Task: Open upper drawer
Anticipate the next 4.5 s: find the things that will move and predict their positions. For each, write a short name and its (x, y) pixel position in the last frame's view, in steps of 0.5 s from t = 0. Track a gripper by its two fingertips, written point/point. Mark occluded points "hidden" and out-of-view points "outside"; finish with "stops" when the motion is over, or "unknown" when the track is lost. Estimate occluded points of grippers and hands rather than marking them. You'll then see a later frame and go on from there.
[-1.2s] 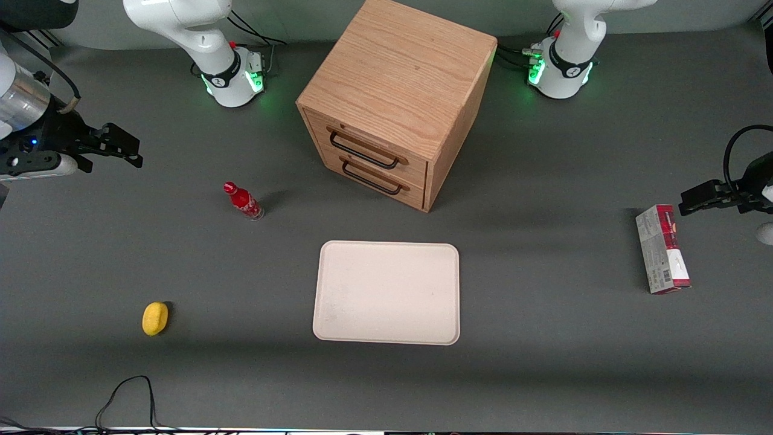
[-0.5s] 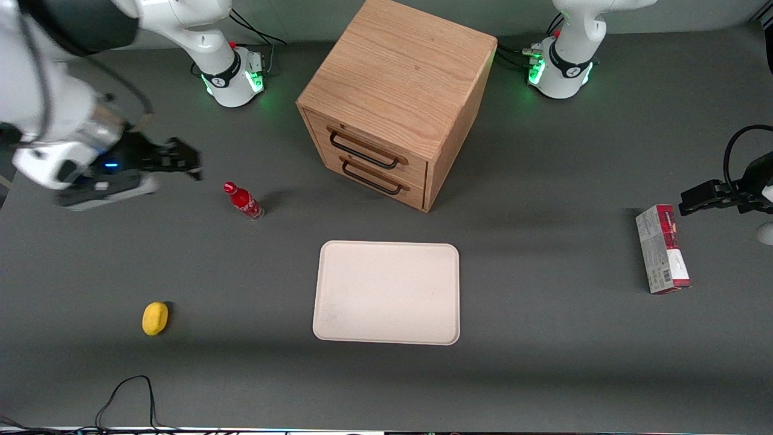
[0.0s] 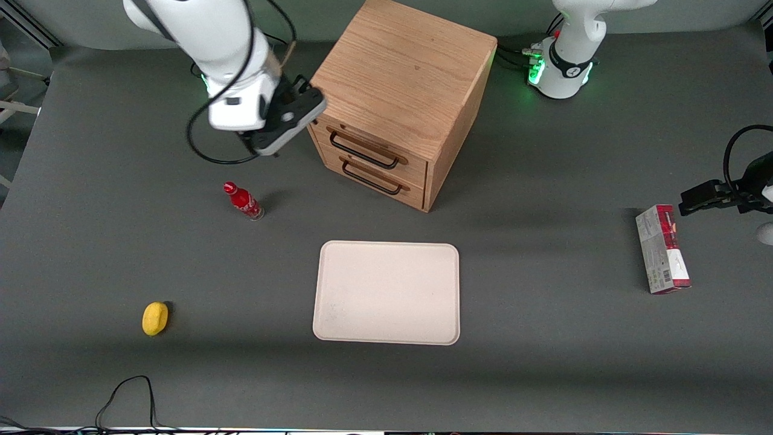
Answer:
wooden upper drawer with black handle: (390, 106) (390, 106) (390, 106) (390, 106) (389, 108) (369, 144) (352, 174) (343, 190) stops
gripper: (278, 152)/(314, 122) (328, 165)/(348, 128) (349, 176)/(366, 141) (349, 182)/(363, 146) (349, 192)/(362, 157) (322, 228)/(338, 193) (291, 266)/(309, 231) (272, 280)/(294, 244) (165, 271)/(203, 237) (95, 198)/(141, 190)

